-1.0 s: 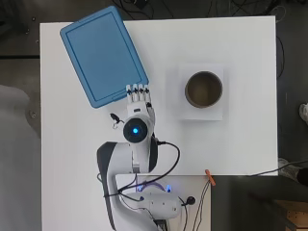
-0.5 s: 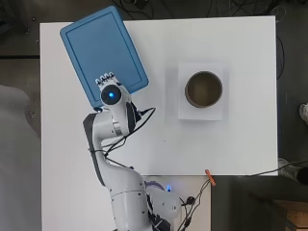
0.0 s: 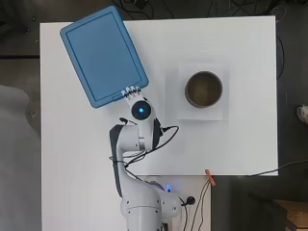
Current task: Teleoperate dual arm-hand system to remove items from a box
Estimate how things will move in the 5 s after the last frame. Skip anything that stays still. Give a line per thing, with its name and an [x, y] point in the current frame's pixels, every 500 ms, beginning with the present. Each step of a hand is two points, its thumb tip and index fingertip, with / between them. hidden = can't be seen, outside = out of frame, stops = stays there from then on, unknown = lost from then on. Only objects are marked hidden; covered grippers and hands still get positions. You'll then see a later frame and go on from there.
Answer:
blue plastic lid: [104, 57] [104, 57] [104, 56] [101, 52] [88, 20] [104, 20] [113, 23] stops
red and white snack packet: hidden hidden hidden hidden hidden [109, 62] [109, 62] hidden hidden hidden [199, 87]
white five-fingered robot hand: [143, 98]/[138, 87] [145, 95]/[141, 80] [133, 85]/[124, 68] [122, 81]/[112, 66] [99, 58]/[87, 48] [107, 67]/[98, 59] [113, 66]/[107, 59] [112, 61]/[107, 55] [135, 69]/[130, 63] [174, 81]/[171, 74] [205, 88]/[202, 80]

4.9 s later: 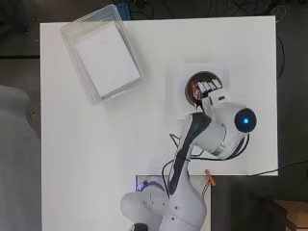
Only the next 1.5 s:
red and white snack packet: [199, 90] [200, 76] [205, 79] [199, 86]
white five-fingered robot hand: [205, 90]/[203, 83] [205, 76]/[201, 67] [210, 80]/[206, 73] [212, 75]/[212, 57]

